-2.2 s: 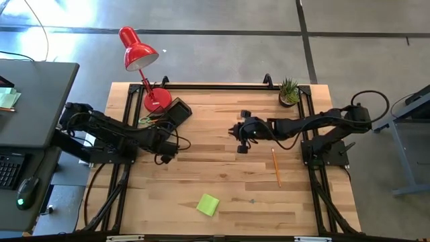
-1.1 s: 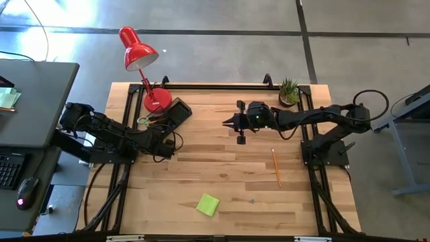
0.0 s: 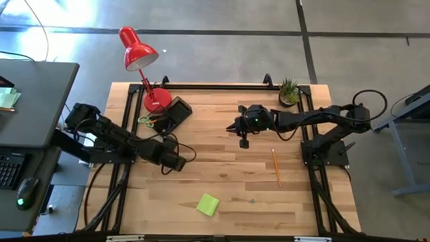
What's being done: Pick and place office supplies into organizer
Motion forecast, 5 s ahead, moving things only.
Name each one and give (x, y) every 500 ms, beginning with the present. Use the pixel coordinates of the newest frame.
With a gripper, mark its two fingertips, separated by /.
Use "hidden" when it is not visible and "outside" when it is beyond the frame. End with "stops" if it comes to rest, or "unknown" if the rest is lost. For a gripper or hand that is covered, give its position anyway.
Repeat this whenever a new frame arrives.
robot's left gripper: (173, 154)/(174, 155) (173, 140)/(175, 141) (159, 121)/(161, 122) (158, 122)/(162, 124) (175, 124)/(181, 129) (203, 148)/(204, 154) (206, 161)/(206, 167) stops
robot's right gripper: (226, 130)/(226, 129) (225, 130)/(225, 128) (225, 130)/(225, 128) (225, 130)/(225, 128) (225, 132)/(225, 131) (232, 158)/(232, 158) (240, 190)/(240, 186) (246, 206)/(246, 200) (253, 203)/(253, 198) stops

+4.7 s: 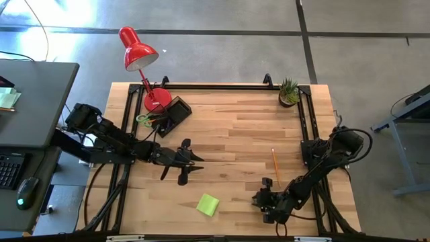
small blue clip: (253, 201) (253, 201) (250, 200) (239, 184) (218, 160) stops
robot's left gripper: (204, 162)/(204, 168) (204, 162)/(203, 168) (204, 162)/(203, 168) (203, 161)/(203, 167) (188, 149)/(188, 156) (185, 147)/(186, 152) (190, 135)/(191, 142) stops
robot's right gripper: (252, 204)/(252, 199) (252, 204)/(252, 199) (249, 202)/(249, 200) (238, 186)/(238, 184) (217, 162)/(217, 160) (216, 157)/(216, 151) (212, 157)/(214, 150) (214, 154)/(216, 149) (211, 158)/(213, 153) (213, 159)/(215, 154) (215, 161)/(217, 156)

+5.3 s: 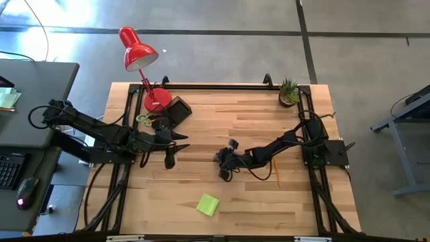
small blue clip: (216, 158) (215, 157) (206, 152) (197, 146) (185, 140) hidden hidden hidden hidden hidden hidden
robot's left gripper: (188, 138)/(189, 144) (188, 138)/(189, 144) (188, 138)/(189, 144) (188, 138)/(189, 144) (179, 136)/(179, 142) (174, 132)/(174, 138) (174, 133)/(174, 139) (173, 133)/(174, 140) (176, 138)/(176, 144) stops
robot's right gripper: (217, 161)/(218, 156) (215, 159)/(216, 155) (213, 159)/(214, 157) (203, 157)/(203, 154) (186, 144)/(186, 141) (167, 137)/(167, 135) (166, 125)/(167, 122) (170, 131)/(171, 124) (214, 159)/(213, 151) (246, 161)/(248, 153) (270, 161)/(276, 156)

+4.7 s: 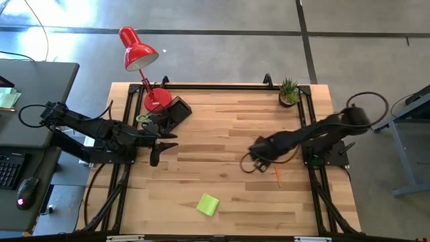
orange pencil: (276, 167) (276, 167) (272, 166) (249, 154) (224, 149) (213, 150) (209, 151) (209, 152) (209, 152) (208, 152) (183, 129)
robot's left gripper: (177, 137)/(178, 144) (177, 138)/(178, 144) (177, 138)/(178, 144) (178, 138)/(178, 144) (185, 145)/(184, 152) (201, 148)/(201, 154) (205, 147)/(205, 154) (211, 151)/(211, 158) (212, 151)/(212, 156) (212, 152)/(212, 152) (193, 133)/(193, 133)
robot's right gripper: (262, 160)/(267, 154) (273, 161)/(278, 157) (272, 161)/(273, 160) (245, 152)/(245, 152) (218, 145)/(218, 145) (210, 151)/(210, 150) (209, 152)/(209, 152) (209, 153)/(209, 153) (209, 153)/(209, 153) stops

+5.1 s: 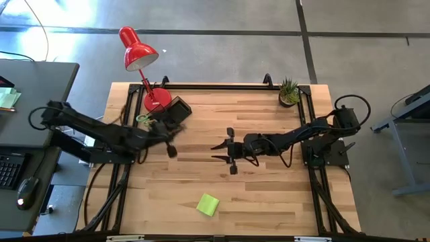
orange pencil: (180, 126) (155, 107) (153, 108) (152, 110) (154, 114) (156, 117) stops
robot's left gripper: (187, 127)/(187, 128) (162, 106)/(162, 106) (153, 103)/(153, 103) (151, 102)/(153, 103) (149, 102)/(155, 105) (174, 124)/(176, 130) (183, 157)/(181, 162) (192, 169)/(190, 173) (193, 166)/(192, 170) (196, 162)/(195, 166) (195, 166)/(195, 170)
robot's right gripper: (211, 156)/(211, 150) (211, 153)/(211, 147) (211, 153)/(211, 147) (211, 153)/(211, 147) (211, 153)/(211, 147) (212, 156)/(212, 150) (218, 173)/(216, 167) (223, 183)/(221, 177) (220, 181)/(219, 173) (214, 203)/(212, 193) (214, 217)/(211, 207)

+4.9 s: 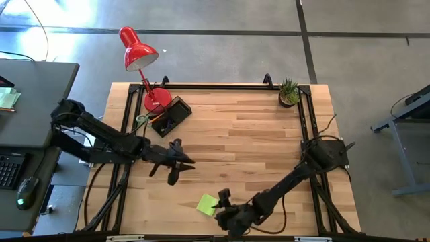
green sticky note pad: (208, 204) (207, 204) (206, 204) (206, 203) (205, 201) (203, 200) (201, 199) (203, 196) (196, 176) (185, 155) hidden
robot's left gripper: (195, 164)/(194, 168) (194, 180)/(194, 184) (192, 183)/(192, 188) (192, 182)/(192, 187) (193, 182)/(192, 186) (193, 182)/(192, 186) (192, 182)/(192, 186) (188, 191)/(186, 195) (179, 189)/(177, 194) (171, 180)/(170, 184) (163, 159)/(161, 164)
robot's right gripper: (214, 218)/(211, 208) (215, 217)/(212, 208) (215, 209)/(211, 202) (215, 209)/(212, 204) (210, 206)/(208, 202) (208, 204)/(208, 203) (203, 200)/(203, 200) (201, 194)/(201, 194) (195, 176)/(195, 176) (186, 151)/(186, 151) (182, 122)/(182, 122)

